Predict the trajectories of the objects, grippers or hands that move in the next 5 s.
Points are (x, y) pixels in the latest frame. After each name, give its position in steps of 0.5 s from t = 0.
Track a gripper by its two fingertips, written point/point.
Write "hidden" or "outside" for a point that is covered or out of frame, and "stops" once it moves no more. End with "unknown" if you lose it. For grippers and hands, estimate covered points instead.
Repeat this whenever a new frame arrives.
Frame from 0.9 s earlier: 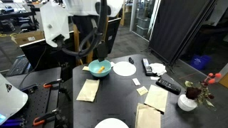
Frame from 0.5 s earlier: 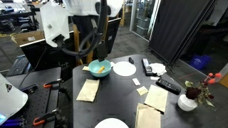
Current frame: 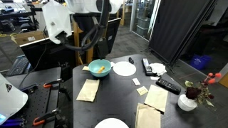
gripper: (104, 58)/(94, 44) (108, 42)/(97, 34) (105, 35)/(92, 31) (100, 39)/(87, 38) (96, 48)/(84, 47) (97, 54)/(85, 53) (100, 58)/(88, 56) (100, 60)/(89, 59) (99, 62)/(88, 60) (102, 65)/(91, 63) (104, 66)/(93, 65)

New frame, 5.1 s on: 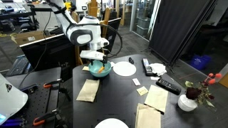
orange marker: (101, 70) (101, 70) (101, 70) (101, 70) (100, 70) (101, 67) (105, 63) (108, 62) (116, 69) (123, 75) (125, 78)
gripper: (104, 66)/(93, 65) (105, 67)/(94, 66) (105, 69)/(94, 68) (103, 71)/(97, 70) (101, 70)/(99, 70) (104, 67)/(102, 67) (108, 60)/(106, 59) (114, 59)/(111, 59) (121, 66)/(119, 66) (128, 74)/(125, 73) (130, 77)/(127, 76)

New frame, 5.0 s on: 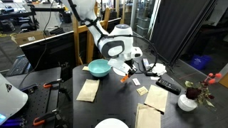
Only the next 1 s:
gripper: (130, 77)/(127, 76) (134, 77)/(126, 73) (139, 68)/(127, 64)

